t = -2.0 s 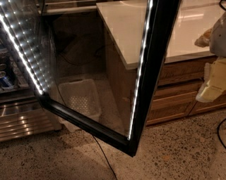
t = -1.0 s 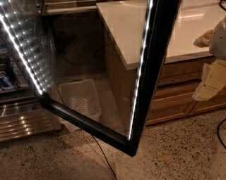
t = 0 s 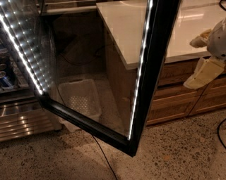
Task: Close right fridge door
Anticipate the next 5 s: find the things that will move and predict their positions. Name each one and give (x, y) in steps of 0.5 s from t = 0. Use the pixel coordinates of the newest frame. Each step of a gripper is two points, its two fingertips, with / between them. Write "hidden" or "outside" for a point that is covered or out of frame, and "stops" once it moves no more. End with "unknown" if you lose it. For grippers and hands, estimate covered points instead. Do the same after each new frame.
robot gripper with yellow fingers: (190, 44)/(185, 85) (184, 54)/(181, 68) (182, 56)/(182, 60) (179, 54)/(179, 57) (172, 52)/(172, 55) (165, 53)/(166, 56) (161, 56)/(162, 59) (158, 59)/(159, 63) (155, 64)/(156, 68) (153, 68)/(154, 72) (151, 71)/(152, 74)

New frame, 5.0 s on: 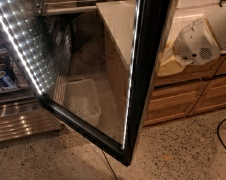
glass fridge door with steel frame: (94, 62) (91, 64) (88, 66) (86, 67) (85, 68) (83, 69) (81, 70) (80, 71) (78, 72) (79, 71) (76, 72)
robot gripper with yellow fingers: (151, 71)/(152, 74) (147, 76)/(148, 80) (141, 82)/(142, 85) (135, 84)/(136, 88) (128, 88)/(129, 91) (120, 93)/(121, 96) (118, 95)/(120, 98) (119, 95)/(121, 98) (121, 96)/(123, 99) (119, 95)/(121, 98) (106, 92)/(109, 95)

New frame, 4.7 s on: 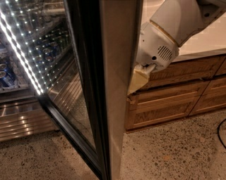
glass fridge door with steel frame: (79, 71) (75, 73) (59, 74) (46, 76) (50, 76) (46, 81) (41, 86) (38, 90) (38, 90) (36, 90) (38, 84)
robot gripper with yellow fingers: (118, 94)/(120, 97) (100, 91)/(103, 95) (94, 90)/(97, 94) (93, 89)/(95, 92) (88, 83)/(90, 86) (75, 87)/(78, 91) (63, 92)/(65, 95) (55, 95)/(57, 98) (49, 98)/(52, 101) (41, 102)/(43, 106) (36, 104)/(38, 108)

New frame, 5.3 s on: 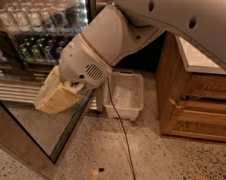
glass fridge door with steel frame: (41, 79) (41, 79) (42, 80) (44, 81) stops
robot gripper with yellow fingers: (34, 104)/(36, 108) (30, 102)/(32, 106) (20, 106)/(20, 111) (8, 119)/(8, 124) (0, 134)/(0, 140) (2, 133)/(3, 139) (9, 124)/(10, 129) stops

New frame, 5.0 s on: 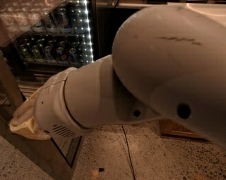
glass fridge door with steel frame: (45, 82) (50, 79) (64, 69) (87, 63) (96, 62) (98, 60) (109, 56) stops
robot gripper with yellow fingers: (10, 124)/(11, 129) (36, 104)/(37, 108) (63, 87)/(64, 91) (63, 87)/(64, 91) (64, 88)/(64, 91) (68, 75)/(68, 78) (67, 74)/(68, 77) (72, 63)/(73, 66) (73, 60)/(73, 63) (74, 57)/(74, 60) (73, 55)/(73, 57)

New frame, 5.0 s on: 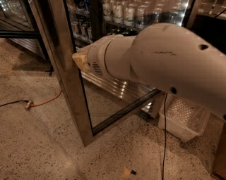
glass fridge door with steel frame: (109, 56) (118, 55) (147, 53) (147, 53) (147, 53) (147, 53) (153, 54) (161, 56) (169, 58) stops
robot gripper with yellow fingers: (73, 55)/(73, 57) (71, 50)/(71, 52) (68, 41)/(68, 43) (78, 34)/(78, 37) (85, 30)/(85, 33) (85, 30)/(85, 33) (100, 23)/(99, 26) (122, 12)/(121, 15) (143, 2)/(143, 4) stops

